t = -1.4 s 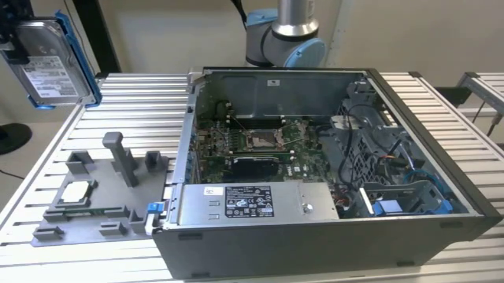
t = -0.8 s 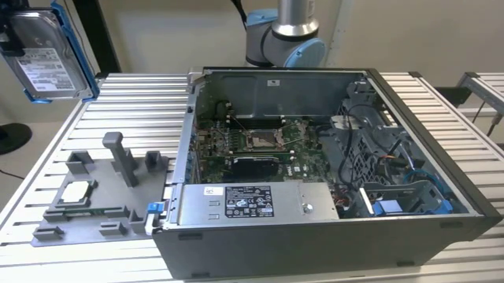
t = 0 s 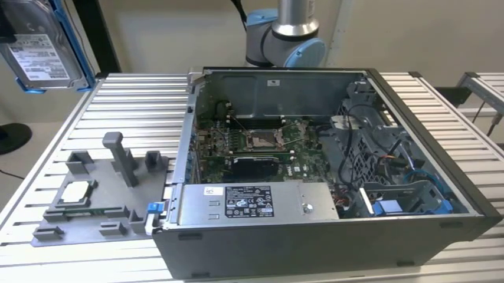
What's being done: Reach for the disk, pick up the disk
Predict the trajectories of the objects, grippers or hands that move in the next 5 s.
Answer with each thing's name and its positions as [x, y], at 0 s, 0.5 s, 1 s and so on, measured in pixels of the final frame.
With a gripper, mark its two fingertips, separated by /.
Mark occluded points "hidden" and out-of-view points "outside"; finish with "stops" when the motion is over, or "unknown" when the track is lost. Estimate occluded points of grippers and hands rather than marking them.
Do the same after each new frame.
hard disk in blue caddy: [38, 42] [37, 42] [36, 41] [35, 40] [34, 37] [32, 35] [34, 34] [39, 34] [48, 34] [55, 34] [61, 34]
black robot gripper: [5, 40]/[13, 35] [4, 39]/[13, 34] [3, 38]/[12, 33] [2, 37]/[11, 32] [1, 34]/[10, 29] [0, 32]/[8, 26] [2, 31]/[11, 25] [8, 31]/[17, 25] [18, 31]/[26, 25] [26, 31]/[33, 25] [33, 31]/[41, 25]

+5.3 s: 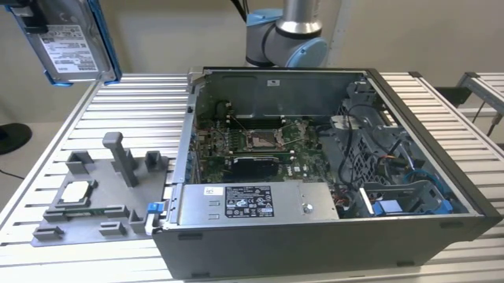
hard disk in blue caddy: [65, 34] [72, 34] [82, 34] [92, 34] [104, 34] [115, 34] [129, 34] [145, 34] [160, 34] [175, 34] [191, 34]
black robot gripper: [37, 31]/[44, 25] [45, 31]/[53, 25] [56, 31]/[62, 25] [67, 31]/[73, 25] [80, 31]/[86, 25] [91, 31]/[97, 25] [107, 31]/[112, 26] [124, 31]/[128, 26] [140, 31]/[144, 26] [156, 31]/[159, 26] [172, 31]/[174, 26]

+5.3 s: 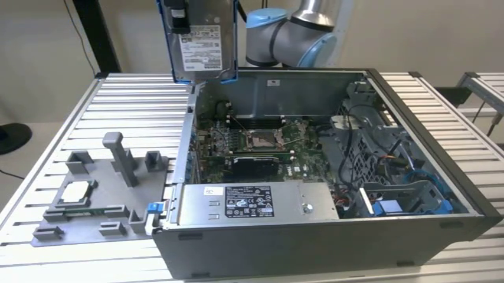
hard disk in blue caddy: [200, 34] [216, 34] [233, 34] [247, 34] [260, 34] [274, 34] [287, 34] [300, 34] [313, 34] [325, 34] [338, 34]
black robot gripper: [181, 31]/[184, 26] [197, 31]/[199, 26] [215, 31]/[216, 26] [229, 31]/[230, 26] [242, 31]/[243, 26] [256, 31]/[256, 26] [270, 31]/[270, 26] [284, 31]/[283, 26] [298, 32]/[296, 26] [311, 32]/[309, 26] [324, 32]/[322, 27]

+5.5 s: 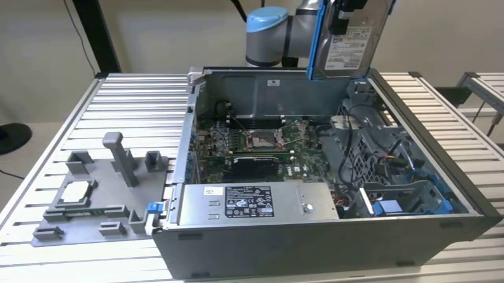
hard disk in blue caddy: [350, 34] [362, 34] [371, 34] [376, 34] [376, 34] [378, 35] [380, 37] [386, 42] [392, 48] [398, 53] [404, 58]
black robot gripper: [338, 32]/[335, 27] [350, 32]/[346, 27] [358, 32]/[354, 27] [365, 32]/[361, 27] [365, 32]/[361, 27] [367, 33]/[363, 28] [369, 35]/[365, 30] [374, 41]/[370, 35] [380, 47]/[375, 41] [386, 52]/[380, 46] [391, 58]/[385, 51]

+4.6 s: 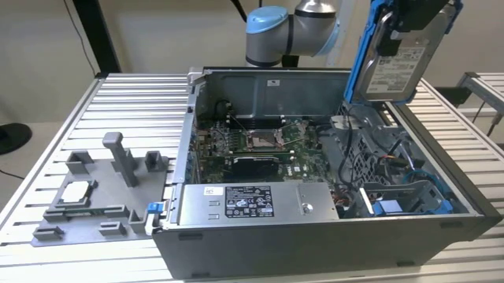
hard disk in blue caddy: [399, 54] [405, 59] [411, 64] [417, 69] [425, 77] [433, 85] [439, 91] [444, 96] [450, 101] [455, 106] [459, 107]
black robot gripper: [387, 53]/[381, 47] [392, 59]/[386, 52] [398, 64]/[392, 57] [403, 69]/[397, 62] [411, 78]/[405, 71] [420, 87]/[413, 79] [426, 94]/[419, 86] [432, 100]/[425, 91] [439, 106]/[431, 97] [445, 112]/[437, 103] [450, 113]/[441, 104]

